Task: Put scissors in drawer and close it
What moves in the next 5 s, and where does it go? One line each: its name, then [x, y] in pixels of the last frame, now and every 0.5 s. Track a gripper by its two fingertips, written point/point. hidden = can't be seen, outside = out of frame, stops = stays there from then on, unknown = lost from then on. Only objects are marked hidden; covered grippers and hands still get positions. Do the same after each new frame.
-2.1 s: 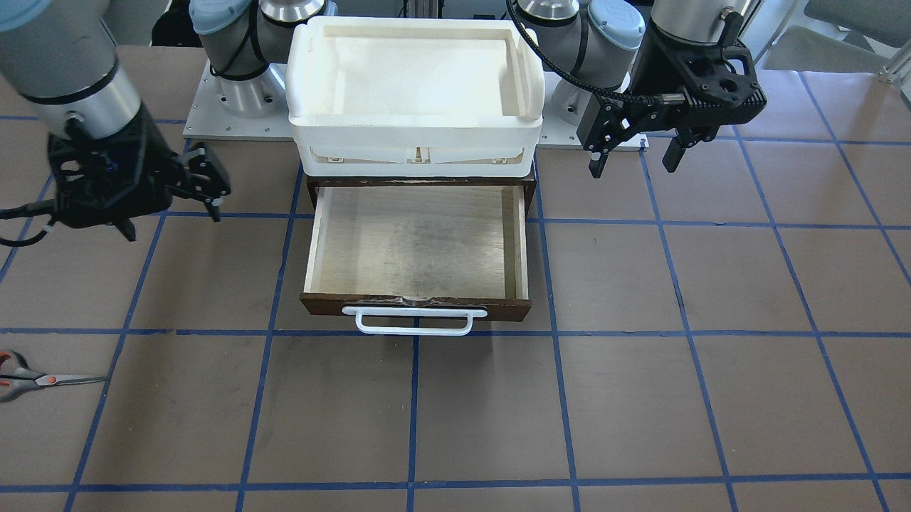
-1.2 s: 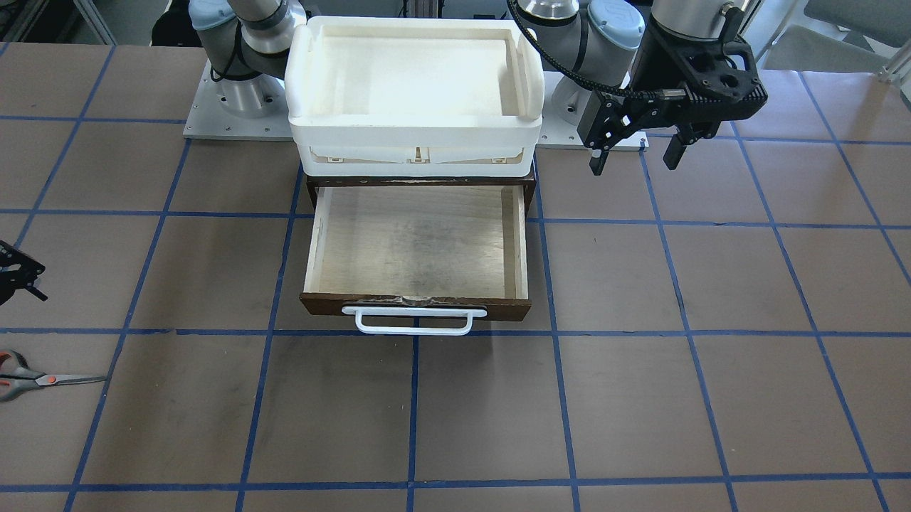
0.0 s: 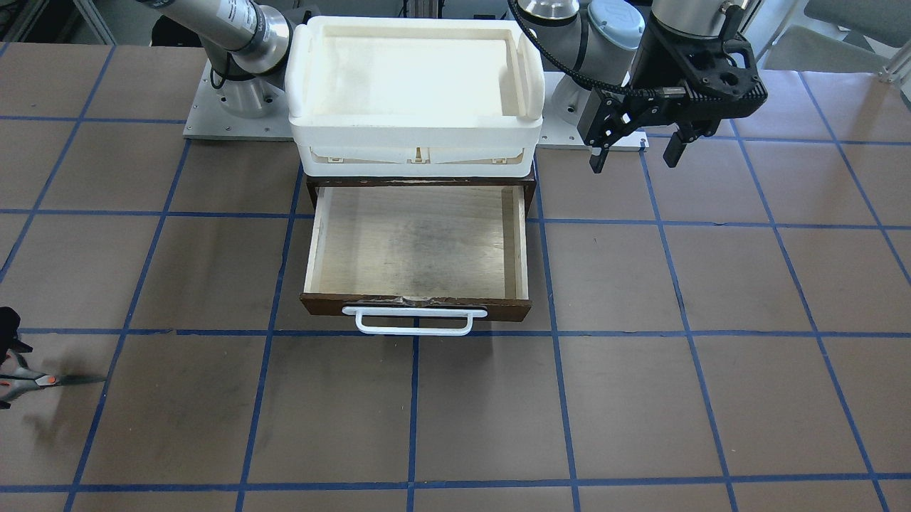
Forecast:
scissors with orange and grey handles: [34, 377] [34, 377] [41, 353] [49, 327] [56, 302] [187, 271] [333, 240] [391, 232] [410, 235] [415, 241] [415, 246]
left gripper: [6, 405]/[27, 366] [17, 392]/[28, 371] [24, 367]/[34, 348] [30, 340]/[39, 322] [36, 313]/[45, 296] [174, 286]/[179, 268] [327, 259]/[330, 240] [392, 252]/[393, 234] [417, 255]/[417, 238] [422, 260]/[422, 243] [421, 265]/[421, 248]

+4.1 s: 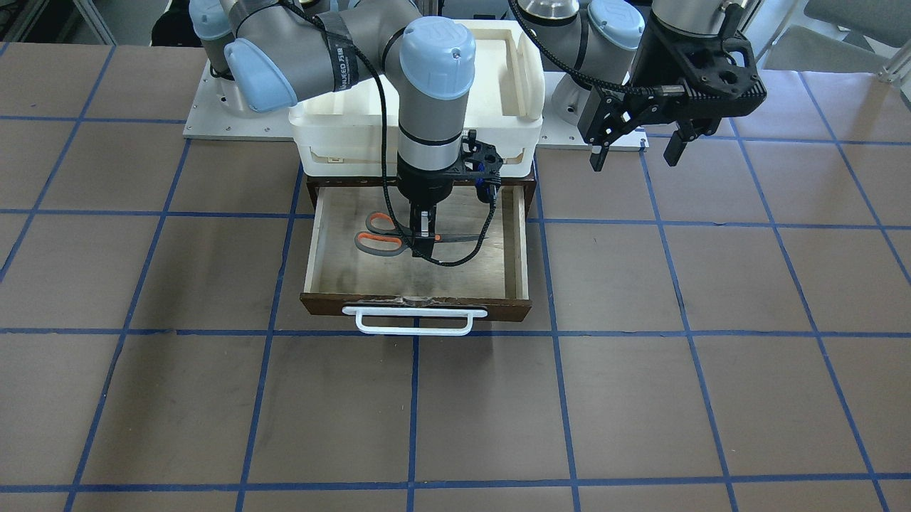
scissors with orange and grey handles: [414, 236] [415, 242] [415, 248] [416, 253] stops
left gripper: [423, 256]/[423, 239] [422, 261]/[422, 244] [420, 266]/[420, 249] [421, 272]/[421, 255] [395, 271]/[399, 255] [333, 260]/[347, 248] [272, 249]/[295, 241] [204, 228]/[255, 216] [150, 202]/[237, 181] [143, 192]/[229, 184] [141, 185]/[228, 184]
right gripper: [596, 171]/[670, 165] [595, 171]/[669, 166] [593, 171]/[667, 166] [592, 171]/[666, 166] [583, 190]/[656, 185] [562, 235]/[632, 227] [542, 280]/[609, 269] [497, 336]/[554, 327] [435, 391]/[477, 387] [407, 410]/[442, 407] [392, 418]/[420, 416]

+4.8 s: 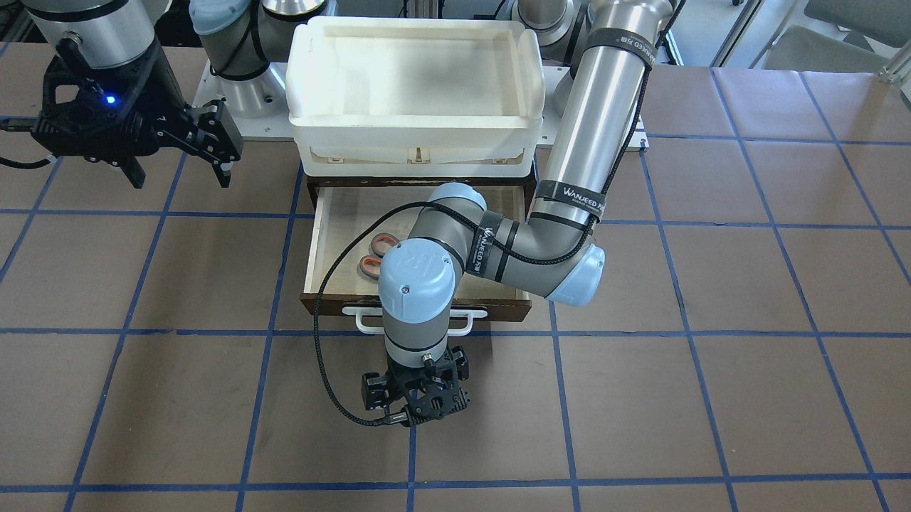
wooden drawer with white handle: [417, 255] [417, 255] [417, 255] [418, 248] [419, 235] [420, 223] [421, 217] [421, 210] stops
left gripper: [138, 186]/[225, 185] [146, 183]/[232, 183] stops
right gripper: [390, 421]/[421, 418] [396, 413]/[419, 412] [402, 406]/[417, 405] [402, 388]/[414, 388] [399, 362]/[410, 362] [397, 336]/[408, 336] [409, 316]/[421, 315] [421, 295]/[433, 294] [452, 273]/[485, 273] [497, 249]/[563, 253] [535, 216]/[616, 222]

